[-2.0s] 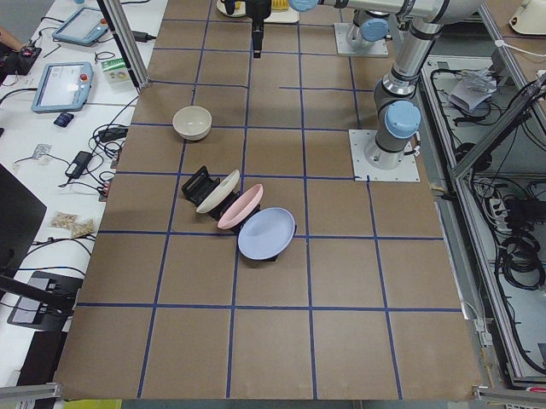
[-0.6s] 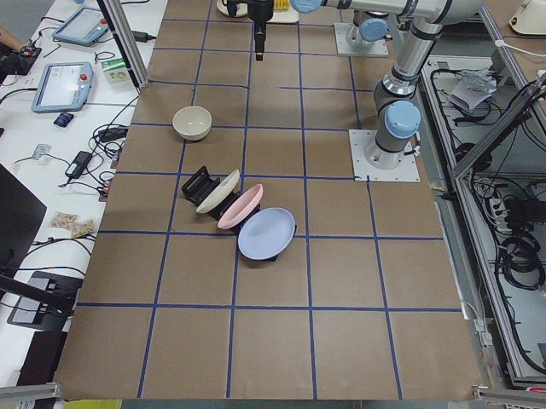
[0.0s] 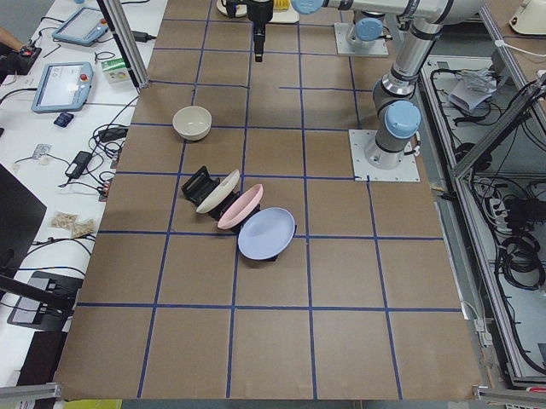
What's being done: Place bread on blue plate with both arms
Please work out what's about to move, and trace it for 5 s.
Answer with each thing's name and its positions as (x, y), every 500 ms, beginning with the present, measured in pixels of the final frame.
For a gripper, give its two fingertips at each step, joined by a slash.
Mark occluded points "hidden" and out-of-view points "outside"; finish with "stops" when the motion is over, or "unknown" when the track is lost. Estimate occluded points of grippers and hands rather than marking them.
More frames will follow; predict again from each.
robot's left gripper: (259, 63)/(259, 45) (260, 63)/(261, 46) (259, 73)/(257, 55) (271, 136)/(257, 116) (300, 204)/(276, 187) (305, 247)/(280, 232) (307, 260)/(282, 245) (293, 253)/(271, 238) (288, 249)/(270, 236) (295, 254)/(278, 242) (292, 249)/(282, 242)
robot's right gripper: outside outside outside outside outside (269, 5)/outside (272, 9)/outside (272, 11)/(274, 2) (273, 9)/(273, 5) outside outside

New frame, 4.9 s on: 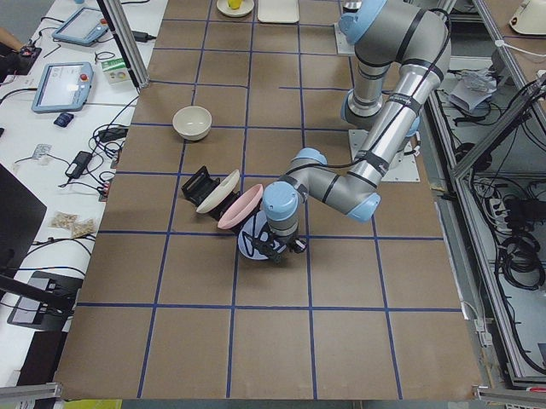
blue plate: (265, 234) (266, 231) (270, 219) (277, 200) (284, 181) (268, 126) (258, 95) (254, 81) (255, 75) (259, 81) (260, 82)
yellow ridged bread: hidden hidden hidden hidden (267, 1) (265, 3) (264, 7) (263, 12) (262, 19) (258, 36) (257, 51)
robot's left gripper: (293, 250)/(280, 242) (289, 241)/(289, 241) (290, 238)/(290, 238) (301, 220)/(301, 220) (310, 185)/(310, 185) (282, 131)/(282, 131) (252, 93)/(252, 93) (252, 86)/(252, 86) (268, 89)/(268, 89) (270, 92)/(270, 92) (266, 100)/(258, 86)
robot's right gripper: outside outside outside (263, 3)/(264, 1) (263, 5)/(264, 4) (262, 8)/(263, 6) (262, 10)/(262, 8) (260, 15)/(261, 13) (259, 23)/(259, 22) (256, 40)/(256, 38) (254, 54)/(254, 53)

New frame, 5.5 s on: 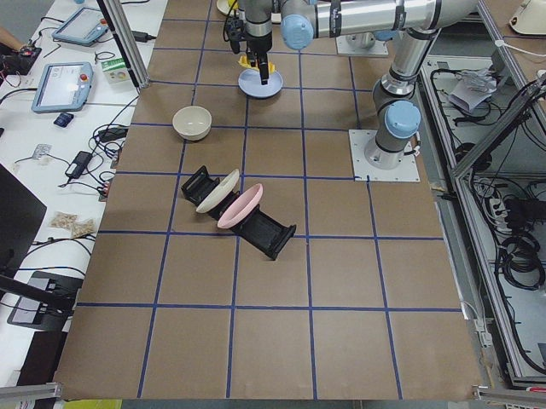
yellow ridged bread: (257, 64) (259, 74) (260, 79) (261, 82) (260, 85) stops
robot's left gripper: (264, 86)/(261, 68) (265, 66)/(264, 48) (252, 59)/(252, 41) stops
robot's right gripper: (254, 68)/(254, 67) (256, 77)/(257, 76) (258, 84)/(258, 82) (259, 85)/(259, 83) (256, 85)/(259, 77) (252, 74)/(256, 63) (249, 35)/(252, 24) (257, 0)/outside outside outside outside

